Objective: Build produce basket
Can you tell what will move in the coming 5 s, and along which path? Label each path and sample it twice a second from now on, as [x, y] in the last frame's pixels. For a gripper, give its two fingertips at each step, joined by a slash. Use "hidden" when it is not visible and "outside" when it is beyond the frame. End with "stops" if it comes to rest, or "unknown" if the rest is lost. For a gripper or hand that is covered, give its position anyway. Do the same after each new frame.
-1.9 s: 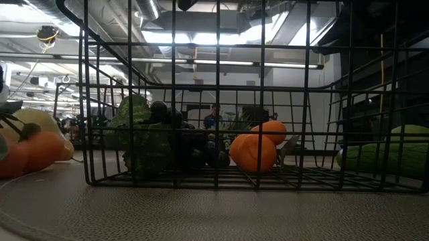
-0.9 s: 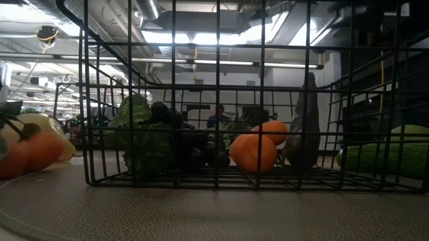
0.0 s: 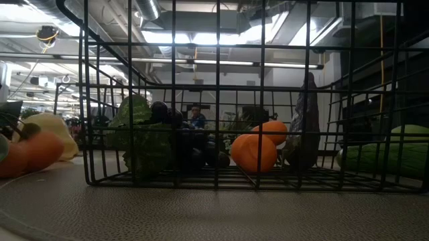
tangerine cluster with stem: [21, 150] [21, 150] [21, 150] [21, 150] [21, 150] [21, 150] [11, 143] [5, 148] stops
robot's left gripper: outside outside [36, 65]/[23, 52] [28, 87]/[13, 76] [25, 117]/[7, 113] [17, 123]/outside outside outside outside outside outside
robot's right gripper: [412, 35]/[419, 42] outside [422, 44]/[428, 51] [415, 44]/[421, 51] [411, 43]/[417, 51] [410, 40]/[416, 48] [405, 35]/[411, 45] stops

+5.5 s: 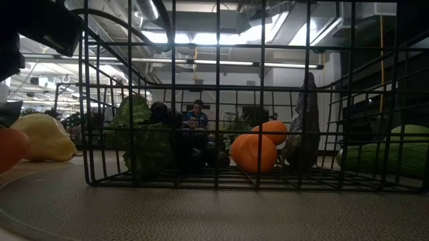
tangerine cluster with stem: [1, 148] [43, 91] [84, 34] hidden [236, 11] [238, 112] [246, 145] [249, 151] stops
robot's left gripper: outside outside outside outside [231, 0]/[231, 0] [242, 15]/[249, 5] outside outside outside outside outside
robot's right gripper: [406, 32]/[412, 43] [406, 32]/[412, 43] [404, 30]/[410, 41] [402, 28]/[409, 39] [408, 27]/[415, 38] [410, 27]/[415, 39] [415, 36]/[421, 46] [414, 57]/[421, 59] [385, 49]/[392, 54] [422, 110]/outside [420, 139]/outside

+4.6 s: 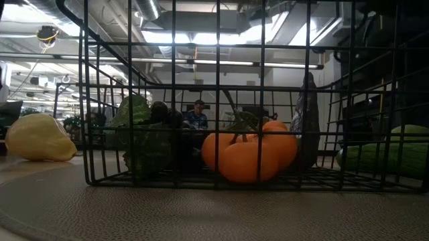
robot's right gripper: [413, 120]/[423, 126] [426, 146]/outside [414, 171]/[428, 173] [421, 172]/[424, 173] [402, 114]/[402, 114] [386, 82]/[386, 82] [422, 128]/outside [422, 167]/outside outside outside [375, 72]/[375, 72]

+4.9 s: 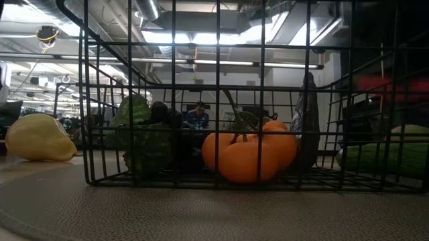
long red pepper: [397, 88] [303, 1] [276, 115] [316, 144] [316, 144] [316, 144] [316, 144] [316, 144] [316, 144] [312, 144] [312, 144]
green cucumber: [389, 160] [389, 160] [389, 160] [389, 160] [389, 160] [389, 160] [389, 160] [389, 160] [389, 160] [390, 159] [401, 161]
robot's right gripper: [405, 94]/[406, 94] [298, 1]/[300, 3] outside/[286, 15] outside [382, 41]/[385, 54] [427, 91]/[427, 103] [407, 109]/[408, 125] [410, 118]/[410, 131] [412, 124]/[413, 135] [412, 156]/[414, 163] outside

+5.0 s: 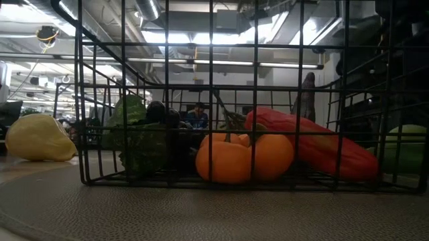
green cucumber: [401, 161] [402, 161] [399, 147] [369, 122] [312, 114] [255, 107] [238, 117] [231, 133] stops
robot's left gripper: outside outside outside outside outside outside outside [150, 11]/[156, 4] [157, 43]/[162, 40] [162, 88]/[167, 86] [151, 112]/[159, 110]
robot's right gripper: outside outside outside [403, 102]/[405, 102] [309, 10]/[311, 15] outside/[291, 9] outside/[292, 10] outside/[295, 13] outside/[296, 14] [300, 1]/[312, 23] [307, 20]/[319, 33]

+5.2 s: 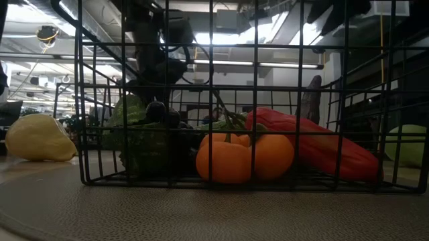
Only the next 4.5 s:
red chili pepper: hidden hidden hidden hidden [190, 107] [191, 40] [189, 4] [196, 0] hidden hidden
robot's left gripper: [155, 115]/[166, 112] [158, 136]/[170, 134] [159, 154]/[170, 153] [162, 153]/[167, 152] [176, 112]/[180, 111] [199, 33]/[201, 26] outside outside outside outside
robot's right gripper: [307, 26]/[320, 38] [323, 44]/[336, 50] [321, 44]/[335, 49] [321, 44]/[335, 49] [320, 43]/[334, 49] [316, 42]/[331, 48] [272, 3]/[285, 23] outside/[273, 17] stops

